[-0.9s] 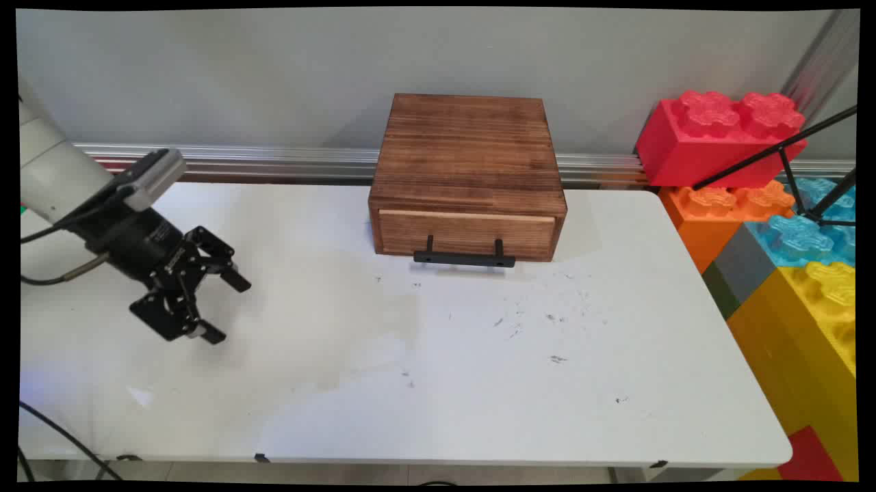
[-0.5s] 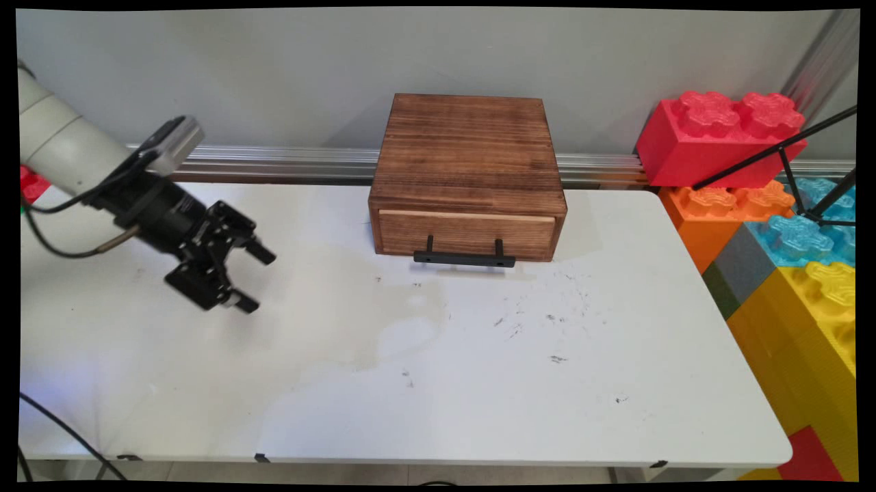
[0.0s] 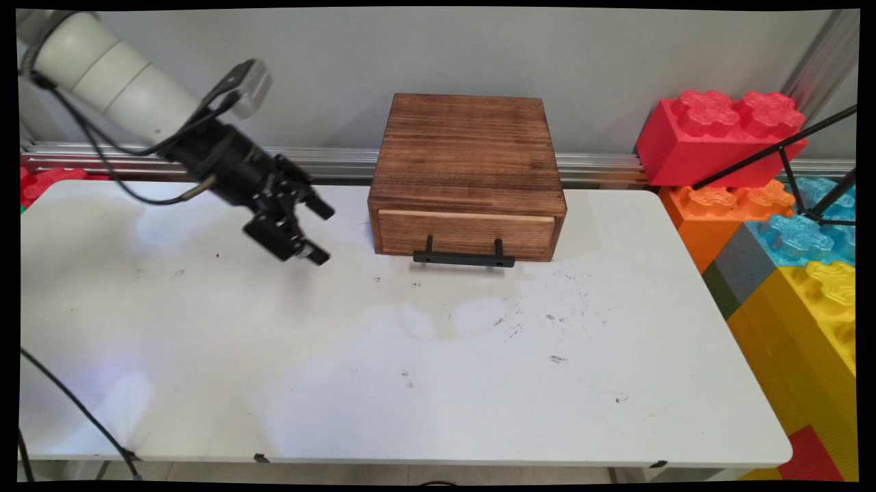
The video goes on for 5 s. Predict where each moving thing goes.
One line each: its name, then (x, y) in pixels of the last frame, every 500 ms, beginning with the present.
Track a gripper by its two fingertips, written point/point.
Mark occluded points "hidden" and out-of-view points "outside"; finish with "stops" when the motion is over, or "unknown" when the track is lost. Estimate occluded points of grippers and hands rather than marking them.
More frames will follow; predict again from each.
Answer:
black robot gripper: (330, 215)/(324, 260) (377, 201)/(380, 245) (411, 197)/(419, 241) (426, 208)/(434, 253) (441, 218)/(449, 265) (453, 227)/(461, 273) (461, 233)/(467, 279) (463, 238)/(467, 285) (463, 243)/(467, 289) stops

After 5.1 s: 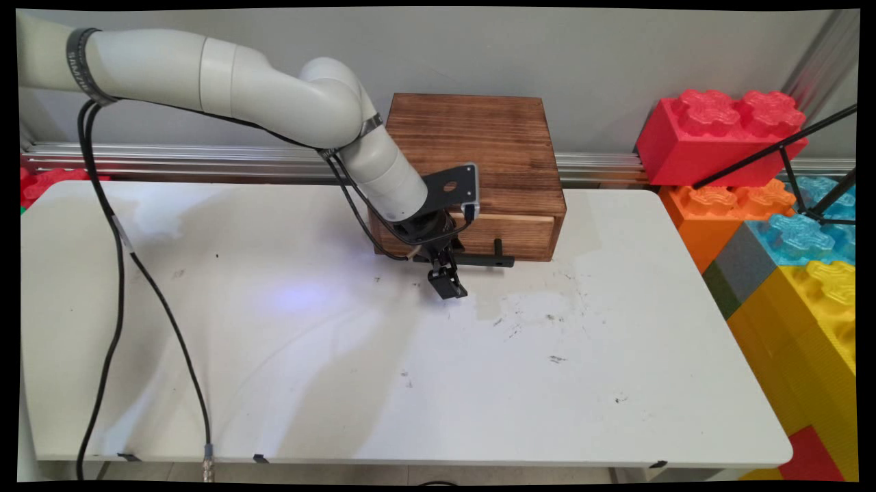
wooden drawer with black handle: (467, 191) (467, 191) (467, 193) (467, 199) (468, 206) (468, 214) (469, 224) (469, 233) (469, 244) (469, 256) (470, 266)
blue packet: hidden hidden hidden hidden hidden (471, 224) (471, 236) (472, 247) (472, 260) (472, 273) (473, 285)
black robot gripper: (461, 249)/(464, 294) (464, 253)/(467, 298) (466, 256)/(469, 303) (467, 265)/(470, 314) (468, 275)/(471, 325) (468, 285)/(472, 337) (469, 299)/(472, 353) (469, 312)/(472, 369) (467, 328)/(469, 387) (464, 344)/(465, 406) (462, 359)/(463, 423)

